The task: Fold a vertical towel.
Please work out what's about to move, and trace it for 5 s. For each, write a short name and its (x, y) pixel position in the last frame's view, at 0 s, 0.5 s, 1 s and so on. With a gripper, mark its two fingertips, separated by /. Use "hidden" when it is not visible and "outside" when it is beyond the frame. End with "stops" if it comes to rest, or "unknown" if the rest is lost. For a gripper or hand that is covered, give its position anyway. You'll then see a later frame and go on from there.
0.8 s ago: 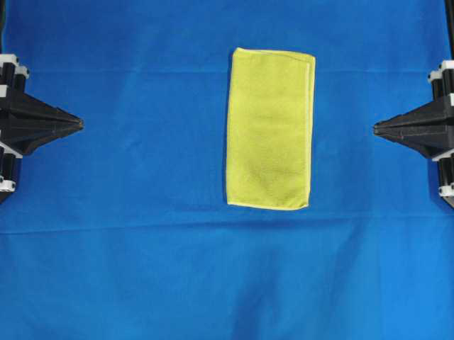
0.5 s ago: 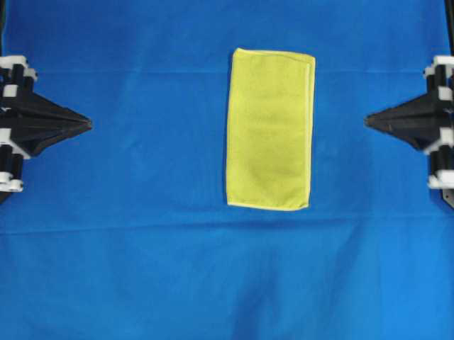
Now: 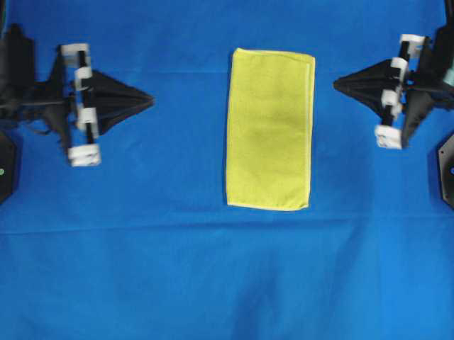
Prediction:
yellow towel: (270, 129) (270, 127) (269, 126) (269, 124) (269, 115) (269, 107) (270, 111) (272, 114) (272, 124) (272, 135) (273, 135)
robot's left gripper: (152, 94)/(154, 106) (210, 45)/(224, 83) (232, 38)/(248, 69) (238, 44)/(248, 62) (242, 51)/(245, 56) (243, 32)/(246, 38) (244, 25)/(247, 31) (240, 50)/(242, 57) (234, 115)/(235, 122) (234, 133)/(234, 139) (234, 135)/(235, 153)
robot's right gripper: (333, 93)/(337, 79) (301, 74)/(321, 39) (296, 72)/(316, 42) (298, 70)/(311, 50) (300, 65)/(307, 53) (303, 48)/(311, 36) (306, 34)/(314, 22) (317, 60)/(324, 46) (321, 120)/(325, 106) (313, 136)/(318, 123) (309, 154)/(316, 129)

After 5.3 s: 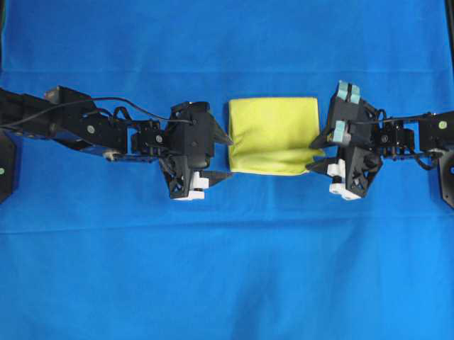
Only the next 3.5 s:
robot's left gripper: (232, 139)/(231, 176) (217, 128)/(216, 169) (171, 102)/(170, 149) (84, 93)/(80, 142) (47, 109)/(42, 154) (45, 111)/(41, 153) stops
robot's right gripper: (308, 175)/(314, 140) (311, 180)/(314, 141) (359, 152)/(359, 103) (418, 134)/(420, 81) (421, 146)/(421, 97) (419, 148)/(419, 99) stops

